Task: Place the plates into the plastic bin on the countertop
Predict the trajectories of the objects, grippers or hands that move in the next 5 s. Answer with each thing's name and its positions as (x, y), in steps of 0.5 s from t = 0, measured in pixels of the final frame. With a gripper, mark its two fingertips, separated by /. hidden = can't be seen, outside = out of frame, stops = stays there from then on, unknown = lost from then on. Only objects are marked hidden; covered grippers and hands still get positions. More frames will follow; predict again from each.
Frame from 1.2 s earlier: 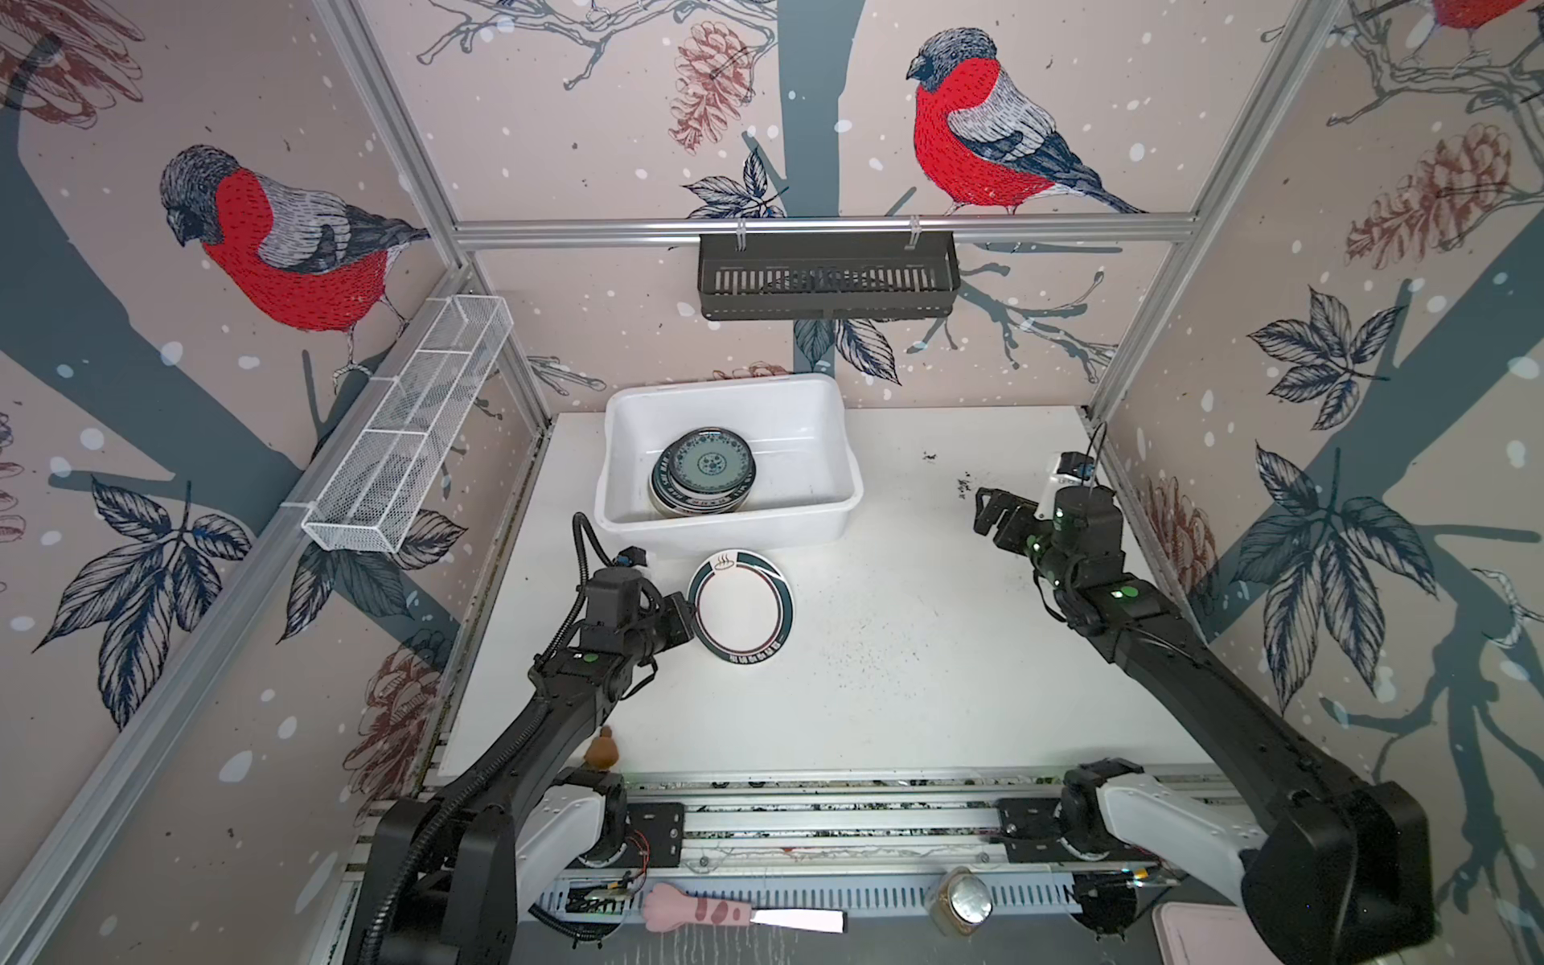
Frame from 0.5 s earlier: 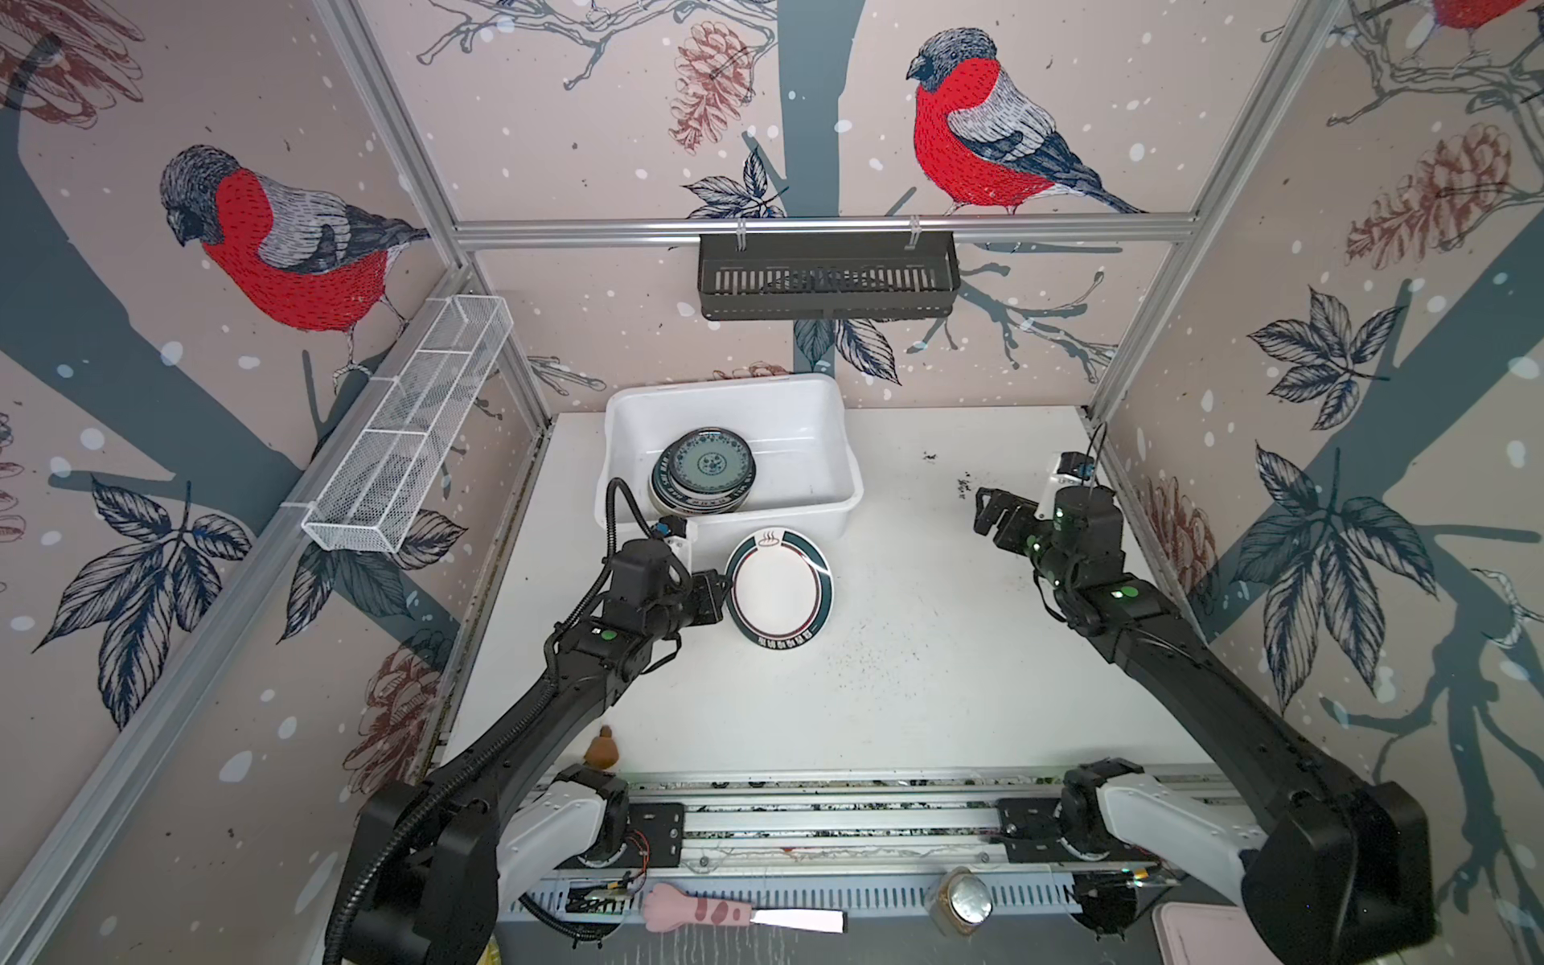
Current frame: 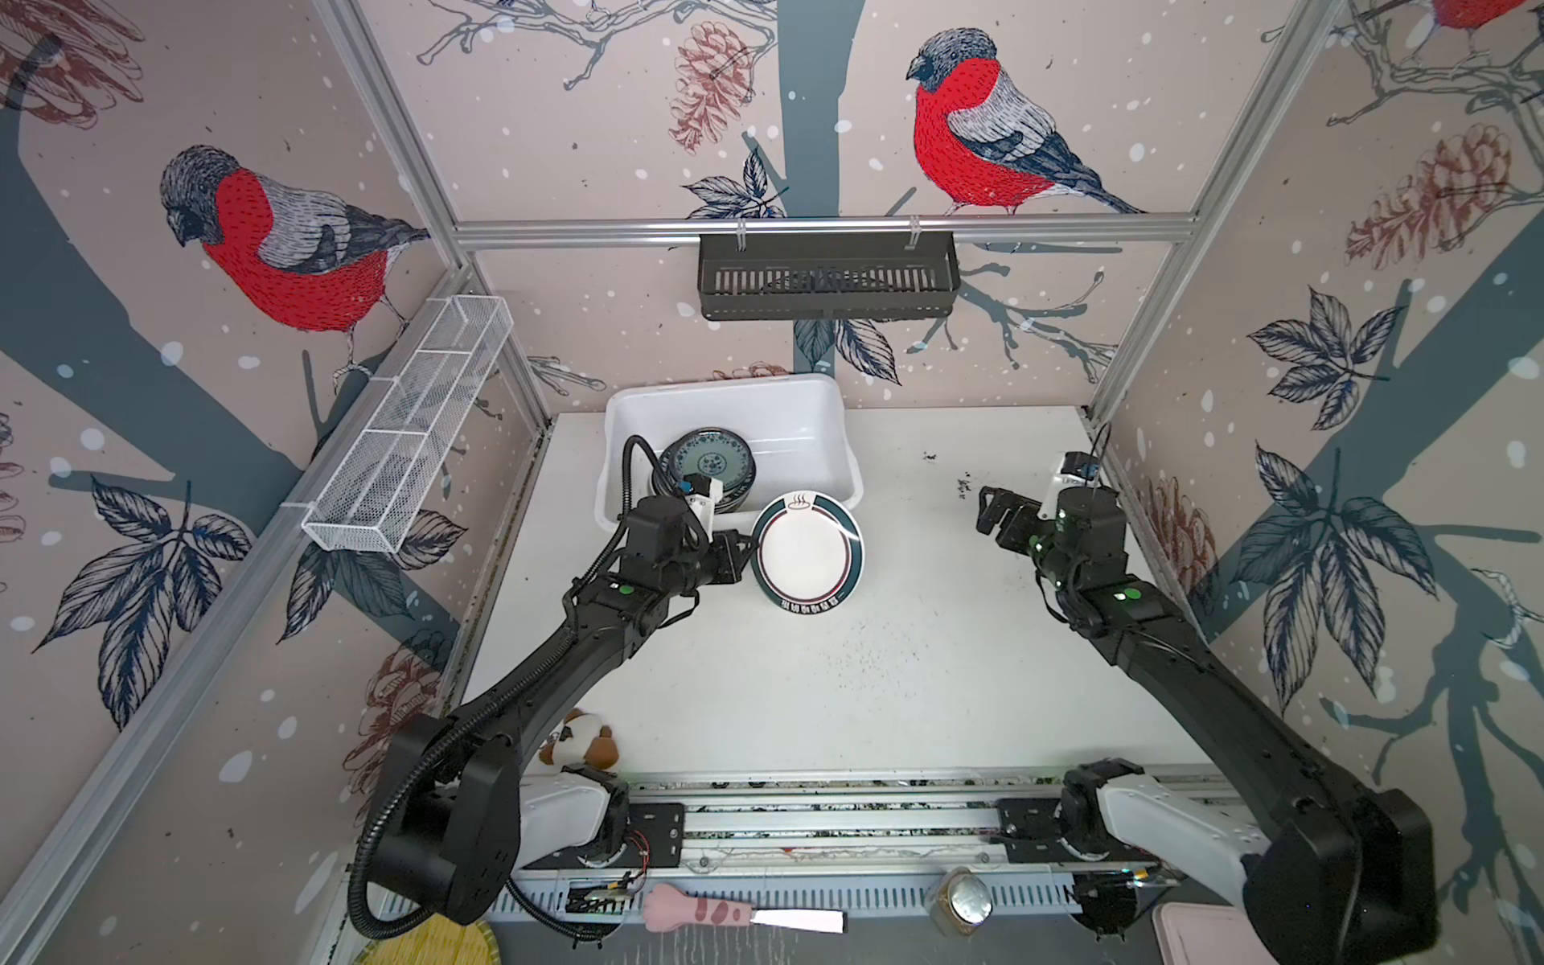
white plate with dark green rim: (806, 552) (801, 473) (763, 463) (725, 452) (704, 450) stops
robot's left gripper: (755, 541)/(758, 541) (748, 468)/(750, 468) (676, 444)/(677, 442) (661, 450)/(663, 449) (652, 451)/(667, 441) (631, 442)/(671, 423) (595, 510)/(647, 497) (562, 567)/(619, 546) (565, 564)/(620, 544) (574, 548)/(631, 534) (596, 552)/(653, 547)
robot's right gripper: (983, 491)/(1039, 510) (988, 488)/(1045, 508) (994, 486)/(1052, 506) (995, 488)/(1054, 508) (997, 486)/(1056, 506) (1015, 479)/(1074, 504) (1016, 501)/(1070, 529) (996, 496)/(1058, 516) (1036, 507)/(1096, 538) (1063, 522)/(1124, 558) (1069, 534)/(1133, 567)

